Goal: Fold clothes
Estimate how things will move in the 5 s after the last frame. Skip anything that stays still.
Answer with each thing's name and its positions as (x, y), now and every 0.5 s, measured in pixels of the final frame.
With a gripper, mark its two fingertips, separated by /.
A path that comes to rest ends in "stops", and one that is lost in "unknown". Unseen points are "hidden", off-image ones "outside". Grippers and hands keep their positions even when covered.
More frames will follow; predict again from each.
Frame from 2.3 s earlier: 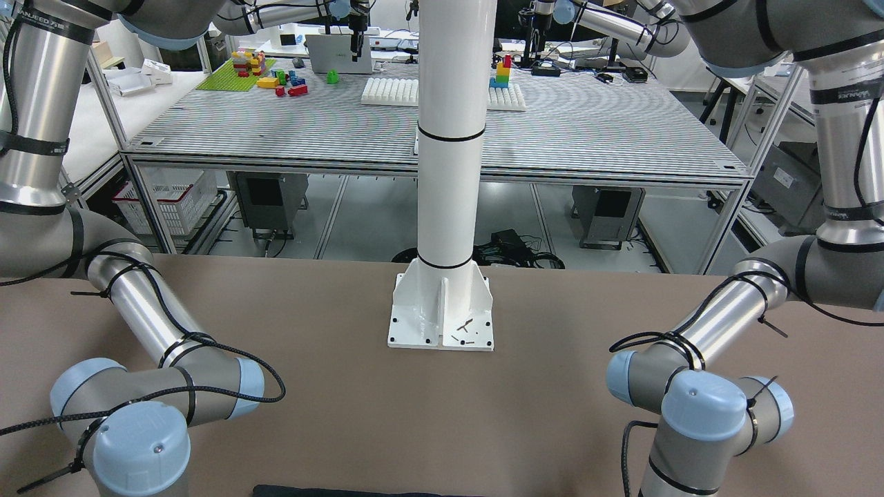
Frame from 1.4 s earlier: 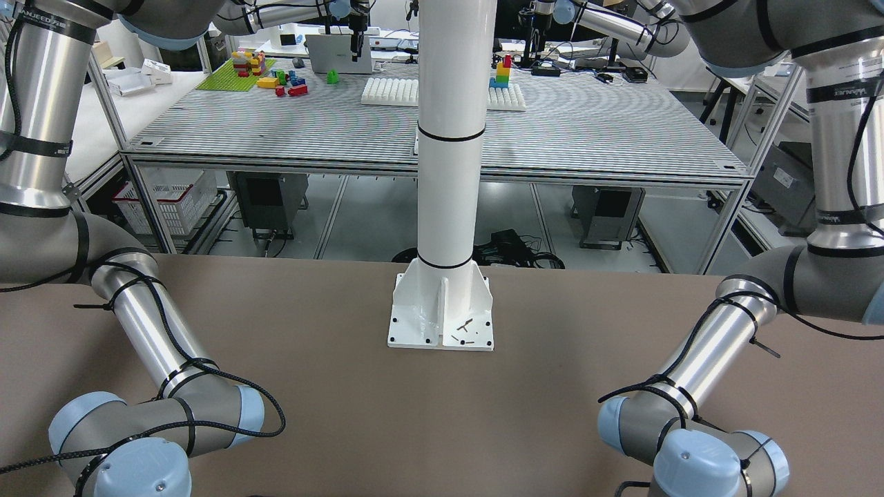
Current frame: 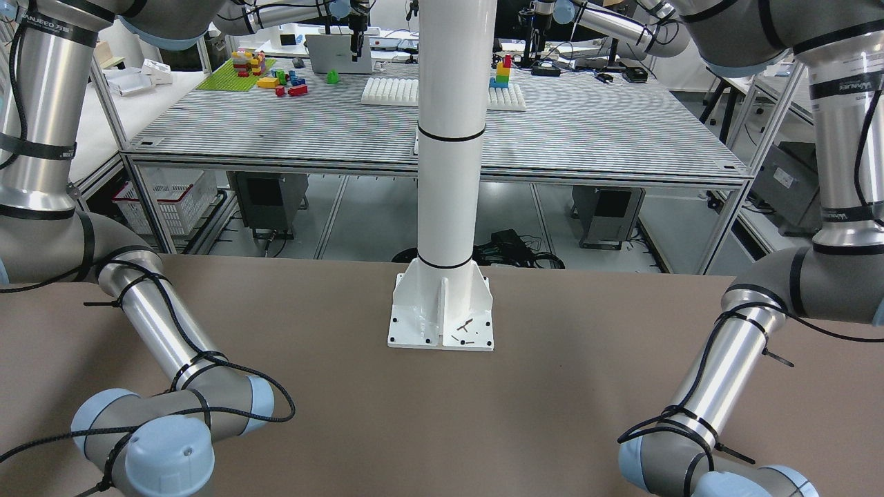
black garment: hidden hidden hidden hidden hidden hidden hidden hidden (345, 463) (359, 443) (367, 434)
left gripper: outside outside outside outside outside outside outside outside (293, 391)/(297, 385) (323, 342)/(327, 336) (346, 314)/(351, 307)

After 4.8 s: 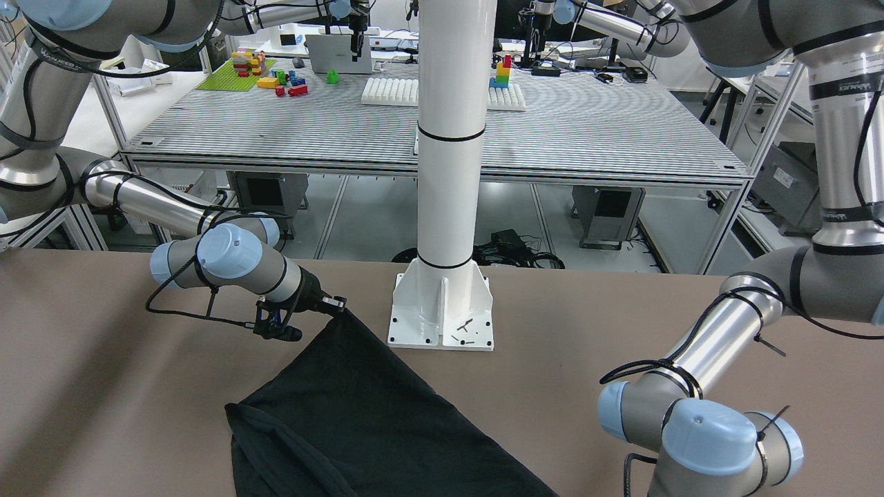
black garment: (367, 432) (367, 435) (367, 438) (367, 438) (367, 438) (367, 438) (367, 438) (373, 438) (381, 438) (396, 443) (412, 449)
left gripper: (341, 313)/(345, 308) (352, 315)/(357, 306) (355, 320)/(364, 310) (343, 330)/(361, 326) (331, 340)/(359, 341) (325, 345)/(358, 349) (325, 345)/(358, 349) (322, 348)/(355, 353) (318, 352)/(352, 357) (314, 360)/(349, 366) (309, 370)/(346, 376)

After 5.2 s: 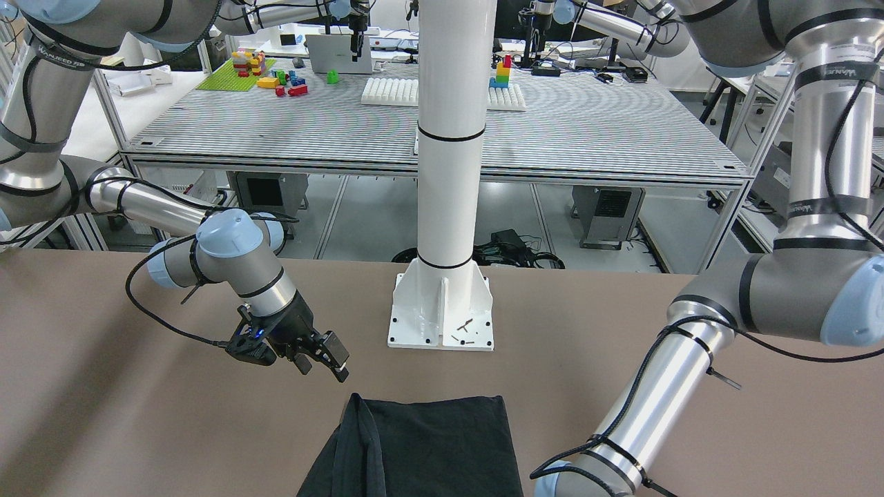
black garment: (420, 451) (421, 452) (423, 453) (424, 454) (424, 454) (424, 454) (424, 454) (423, 454) (414, 448) (405, 443) (401, 440)
left gripper: (307, 374)/(344, 381) (317, 383)/(359, 387) (328, 393)/(375, 394) (340, 402)/(390, 401) (360, 410)/(400, 410) (363, 418)/(396, 411) (367, 420)/(390, 413) (367, 417)/(377, 414) (350, 406)/(363, 403) (332, 395)/(350, 391) (319, 401)/(346, 397)

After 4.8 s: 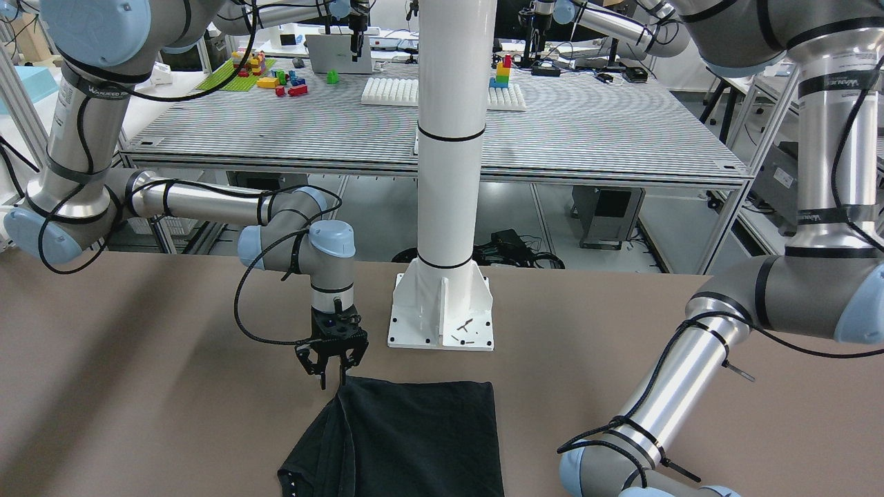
left gripper: (323, 389)/(343, 385) (315, 415)/(350, 411) (306, 441)/(357, 437) (300, 460)/(349, 455) (294, 478)/(340, 471) outside outside outside outside outside outside

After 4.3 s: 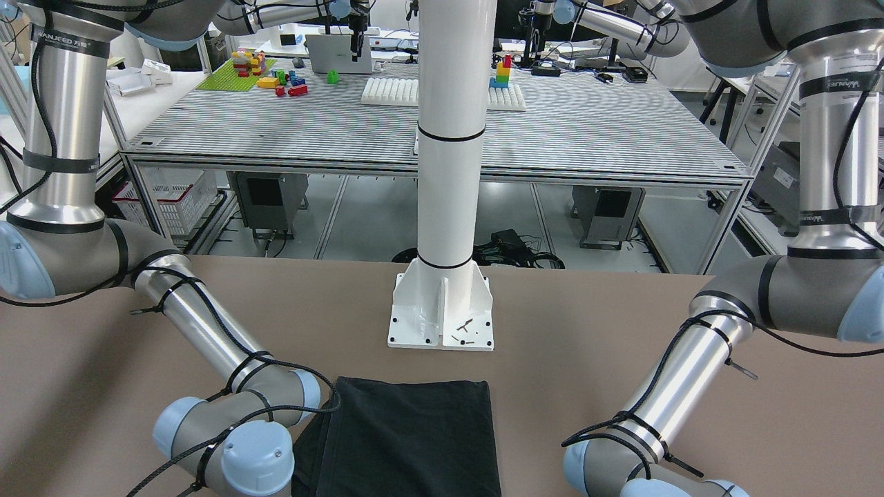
left gripper: outside outside outside (314, 486)/(363, 490) (325, 449)/(360, 456) (337, 407)/(356, 418) (344, 395)/(358, 405) (350, 392)/(362, 400) (352, 392)/(363, 398) (353, 392)/(363, 394) (354, 391)/(362, 388)

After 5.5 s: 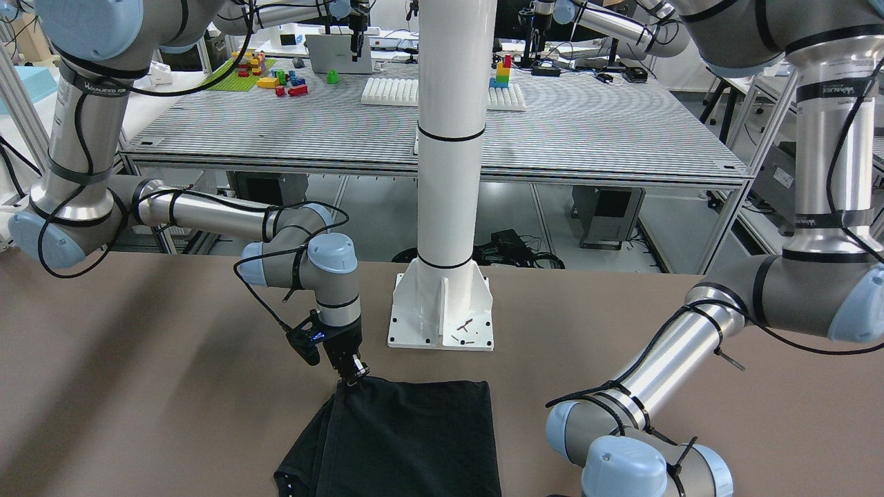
left gripper: (352, 385)/(360, 382) (347, 393)/(358, 392) (343, 400)/(355, 400) (344, 397)/(354, 394) (346, 390)/(356, 387) (348, 384)/(358, 380) (349, 381)/(359, 377) (348, 382)/(358, 378) (347, 382)/(357, 378) (345, 382)/(355, 378) (333, 397)/(342, 393)
right gripper: outside outside outside outside outside (492, 420)/(522, 410) (490, 409)/(516, 401) (486, 389)/(504, 384) (485, 382)/(496, 378) (485, 382)/(491, 380) (488, 393)/(494, 391)

